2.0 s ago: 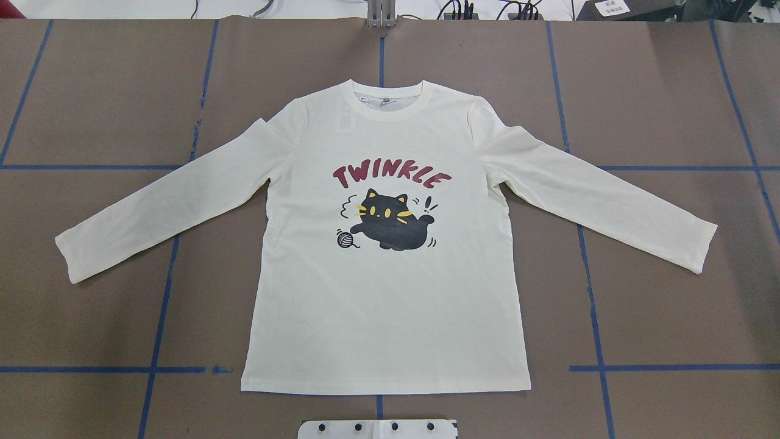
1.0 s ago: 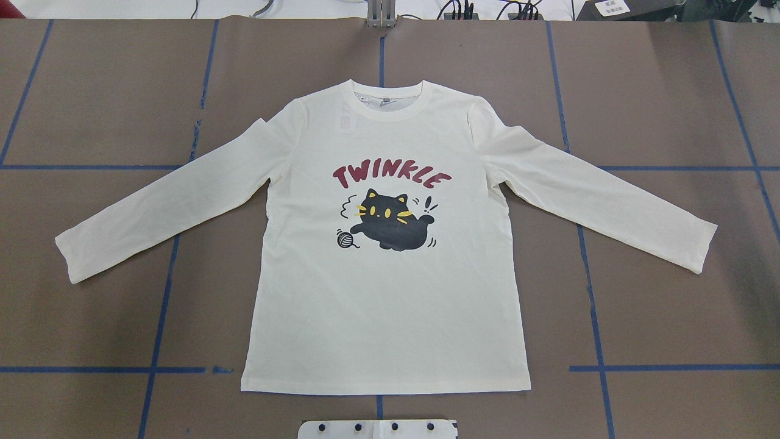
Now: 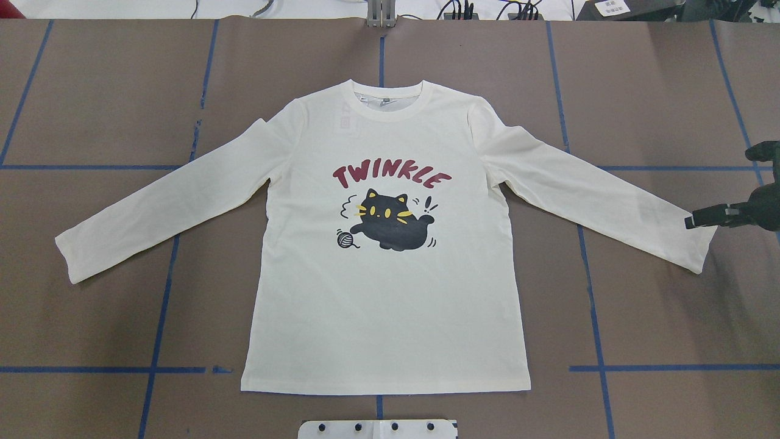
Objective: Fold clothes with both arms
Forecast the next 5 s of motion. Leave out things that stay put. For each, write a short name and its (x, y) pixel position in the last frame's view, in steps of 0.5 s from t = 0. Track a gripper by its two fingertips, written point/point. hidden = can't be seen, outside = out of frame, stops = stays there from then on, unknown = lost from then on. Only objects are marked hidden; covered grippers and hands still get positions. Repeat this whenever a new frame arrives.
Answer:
white long-sleeve shirt: (385, 237) (385, 237) (385, 237) (385, 237) (385, 237) (385, 237) (385, 237) (383, 235) (377, 235) (366, 237) (360, 240)
robot's right gripper: (689, 224)/(729, 222) (686, 243)/(727, 241) (683, 250)/(725, 248) (684, 253)/(726, 252) (687, 255)/(724, 254) (694, 252)/(713, 251) (704, 240)/(704, 240) (659, 204)/(659, 204) (553, 131)/(553, 131) (417, 86)/(418, 86) (310, 137)/(310, 137)

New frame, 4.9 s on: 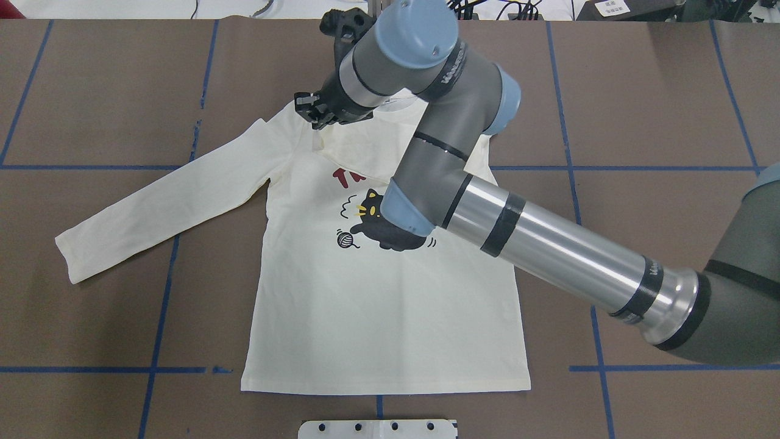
robot's left gripper: outside outside outside outside outside outside (26, 266)/(70, 249) (43, 266)/(88, 250) (38, 265)/(84, 250) (43, 263)/(86, 250) (54, 260)/(82, 252)
robot's right gripper: (318, 125)/(318, 125) (294, 163)/(295, 163) (261, 169)/(272, 168) (243, 171)/(288, 171) (300, 156)/(350, 157) (440, 133)/(490, 128) (530, 134)/(579, 124) (542, 135)/(590, 127) stops

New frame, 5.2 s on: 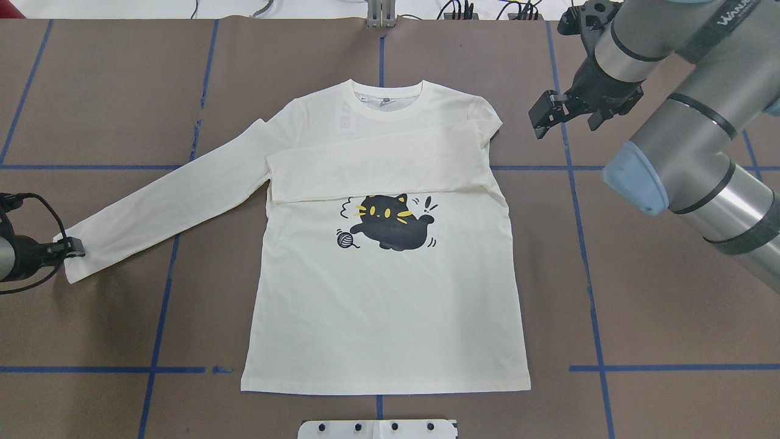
white long-sleeve shirt: (360, 240) (360, 240) (360, 240) (361, 240) (375, 239) (381, 240) (386, 243) stops
robot's left gripper: (55, 260)/(83, 252) (66, 258)/(82, 252) (75, 254)/(76, 253) (94, 210)/(96, 210) (192, 125)/(193, 124) (331, 64)/(332, 63) (414, 103)/(415, 102) (449, 126)/(450, 125) (468, 143)/(492, 132) (439, 156)/(484, 142) (325, 194)/(371, 190)
robot's right gripper: (539, 135)/(588, 127) (539, 135)/(588, 127) (540, 135)/(589, 127) (563, 150)/(613, 143) (605, 177)/(656, 171) (619, 181)/(671, 176) (620, 182)/(672, 177) (619, 182)/(671, 177) (615, 180)/(666, 176) (599, 176)/(649, 174) (523, 218)/(571, 220)

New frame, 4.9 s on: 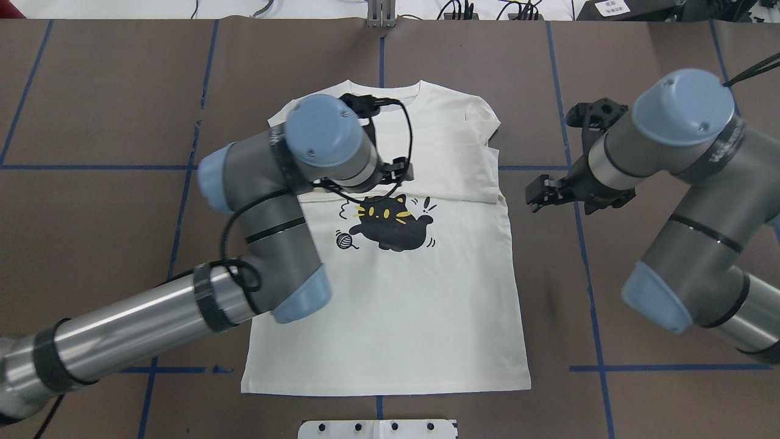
robot's left gripper: (349, 188)/(395, 182) (204, 231)/(257, 232) (187, 237)/(241, 239) (187, 238)/(241, 239) (188, 238)/(242, 239) (188, 238)/(243, 239) (181, 244)/(235, 243) (189, 309)/(240, 300) (212, 386)/(262, 372) (230, 388)/(275, 375) (234, 383)/(273, 372)
robot's right gripper: (535, 208)/(584, 209) (491, 287)/(537, 292) (498, 350)/(544, 356) (499, 369)/(545, 376) (511, 373)/(532, 376) (525, 375)/(526, 375) (521, 375)/(522, 375) (517, 370)/(518, 370) (512, 369)/(513, 369) (511, 367)/(513, 367) (511, 362)/(512, 362)

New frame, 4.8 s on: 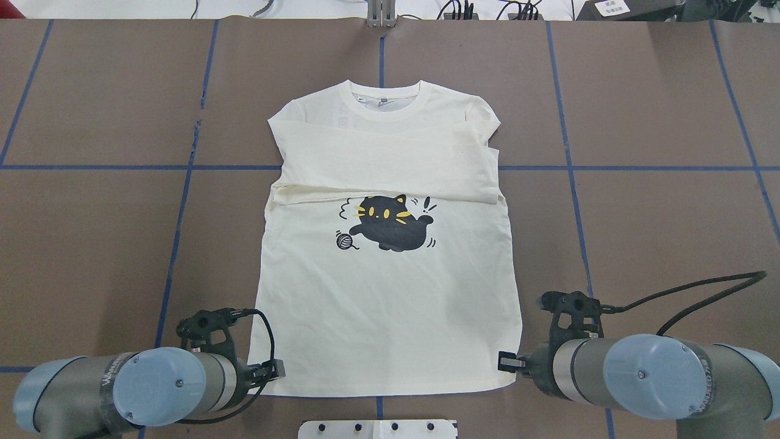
white long-sleeve shirt: (386, 244) (386, 244) (386, 244) (385, 245) (384, 246) (384, 246) (385, 263) (390, 294) (390, 291) (387, 269) (385, 245)
robot's left gripper: (233, 385)/(274, 373) (238, 382)/(269, 373) (241, 383)/(266, 375) (247, 383)/(258, 380) (250, 380)/(254, 379) (250, 380)/(252, 380) (250, 400)/(253, 399) outside (251, 422)/(253, 422) (235, 347)/(237, 347) (233, 267)/(235, 267)
robot's right gripper: (511, 364)/(512, 364) (512, 360)/(513, 361) (512, 360)/(514, 360) (513, 360)/(514, 360) (514, 360)/(515, 360) (520, 356)/(521, 357) (538, 393)/(539, 393) (553, 433)/(554, 433) (535, 376)/(537, 376) (547, 301)/(549, 301) (534, 254)/(535, 255)

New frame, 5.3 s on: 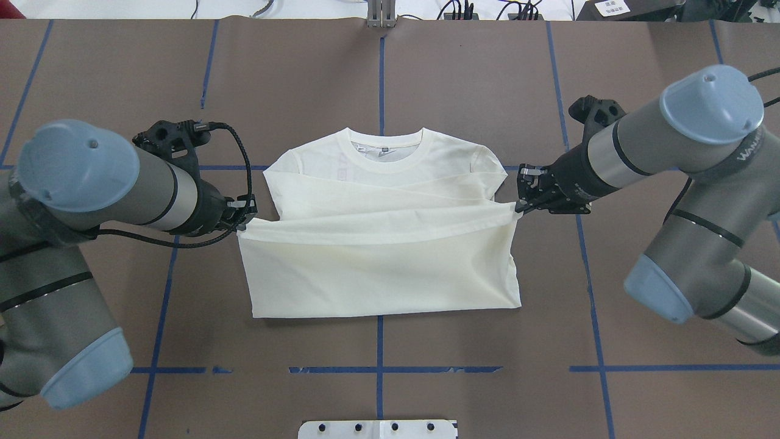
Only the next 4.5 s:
white long-sleeve shirt: (383, 228) (382, 220) (381, 216) stops
robot's left gripper: (240, 223)/(242, 223) (245, 193)/(247, 193) (246, 171)/(248, 170) (254, 161)/(256, 161) (266, 153)/(268, 152) (263, 153)/(265, 152) (240, 145)/(270, 135) (239, 150)/(284, 133) (243, 153)/(289, 135) (244, 157)/(290, 138)
robot's right gripper: (518, 207)/(519, 208) (503, 160)/(504, 161) (505, 157)/(506, 157) (501, 151)/(502, 151) (495, 146)/(496, 147) (496, 148)/(497, 148) (483, 143)/(510, 155) (473, 207)/(514, 220) (479, 255)/(521, 265) (485, 260)/(519, 268)

